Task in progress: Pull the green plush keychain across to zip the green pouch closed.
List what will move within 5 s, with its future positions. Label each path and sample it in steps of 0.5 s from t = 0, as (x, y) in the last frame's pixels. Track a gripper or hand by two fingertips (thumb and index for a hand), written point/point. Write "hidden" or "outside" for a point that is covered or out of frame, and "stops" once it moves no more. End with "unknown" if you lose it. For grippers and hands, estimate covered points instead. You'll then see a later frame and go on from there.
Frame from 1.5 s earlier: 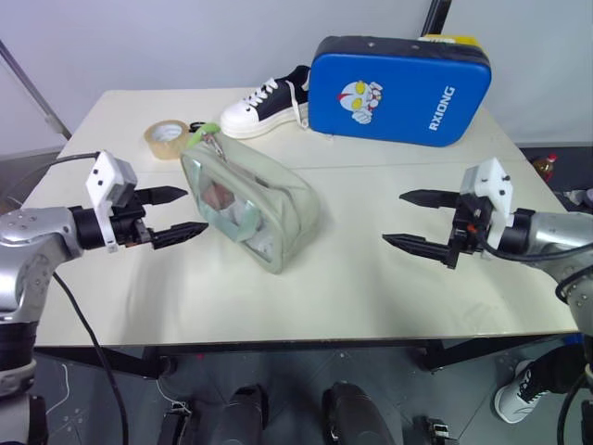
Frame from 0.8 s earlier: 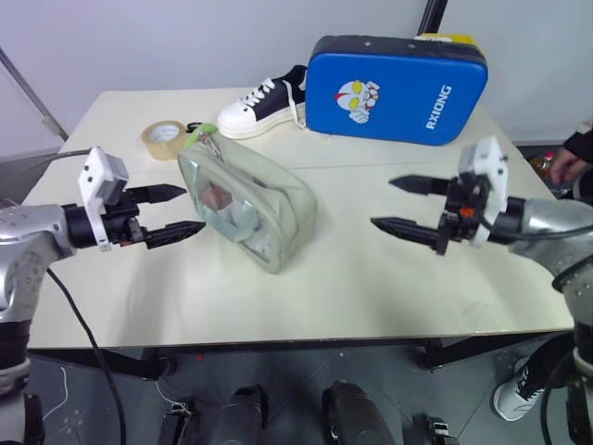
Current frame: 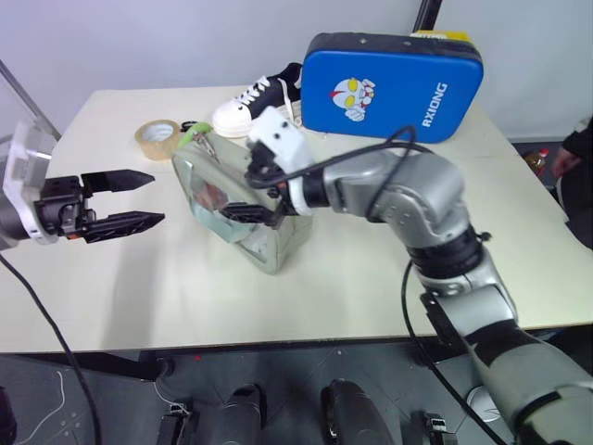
green pouch: (244, 202) (244, 217) (245, 232) (245, 238) (245, 229) stops
green plush keychain: (196, 135) (181, 167) (167, 199) (158, 217) (165, 197) (164, 202) (164, 205) (163, 205) (162, 206) (164, 200) (158, 208)
left gripper: (156, 178)/(166, 216) (156, 181)/(166, 219) (156, 185)/(167, 223) (158, 186)/(167, 225) (158, 184)/(167, 224) (161, 188)/(169, 228) (161, 190)/(169, 230) (151, 188)/(161, 227) (155, 200)/(164, 237) (167, 216)/(173, 224) (155, 207)/(166, 250)
right gripper: (242, 176)/(219, 211) (259, 195)/(243, 223) (276, 213)/(267, 235) (283, 221)/(278, 239) (282, 209)/(277, 228) (278, 209)/(279, 249) (285, 209)/(287, 256) (309, 215)/(304, 239) (319, 217)/(310, 231) stops
human hand: (562, 171)/(556, 177) (563, 166)/(558, 172) (565, 161)/(560, 167) (562, 159)/(555, 166) (571, 175)/(564, 182) (570, 175)/(564, 181) (566, 173)/(561, 180) (574, 185)/(574, 193) (575, 190)/(578, 198) (563, 172)/(558, 179) (574, 184)/(569, 192)

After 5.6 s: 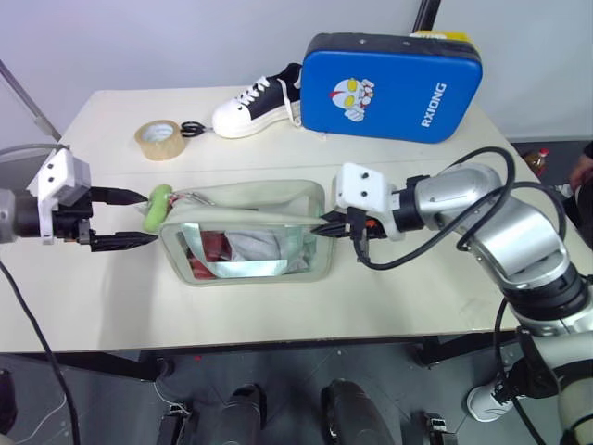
green plush keychain: (158, 207) (161, 201) (162, 198) (164, 193) (167, 180) (179, 172) (205, 189) (225, 202) stops
left gripper: (149, 198)/(158, 237) (146, 201)/(155, 229) (142, 199)/(149, 227) (149, 188)/(156, 212) (159, 182)/(163, 197) (177, 181)/(180, 188) (193, 176)/(195, 204) (199, 179)/(202, 221) (175, 212)/(182, 237) (180, 222)/(186, 228) (182, 222)/(188, 229)
right gripper: (319, 218)/(309, 232) (319, 220)/(310, 234) (320, 222)/(311, 236) (320, 223)/(311, 237) (321, 223)/(312, 238) (321, 223)/(311, 238) (320, 223)/(311, 238) (320, 223)/(310, 237) (319, 223)/(310, 238) (305, 208)/(298, 237) (243, 163)/(242, 215)
human hand: (576, 183)/(572, 189) (573, 182)/(570, 190) (575, 188)/(574, 196) (575, 189)/(574, 197) (575, 190)/(572, 198) (574, 190)/(571, 198) (569, 184)/(564, 192) (566, 181)/(560, 188) (572, 189)/(567, 195) (569, 183)/(562, 191) (573, 187)/(568, 195)

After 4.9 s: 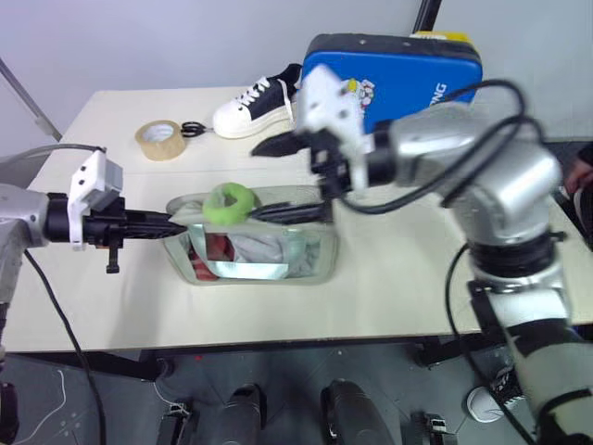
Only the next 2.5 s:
green plush keychain: (229, 204) (225, 200) (297, 182) (389, 184) (332, 218) (341, 237)
left gripper: (183, 222)/(188, 229) (182, 222)/(187, 228) (180, 222)/(185, 228) (179, 222)/(184, 229) (176, 222)/(182, 228) (182, 198)/(190, 234)
right gripper: (249, 153)/(247, 214) (221, 203)/(221, 216) (302, 184)/(302, 193) (406, 187)/(405, 193) (386, 220)/(374, 238) (382, 194)/(371, 229)
human hand: (572, 186)/(566, 195) (576, 189)/(575, 197) outside outside (580, 190)/(582, 199) outside

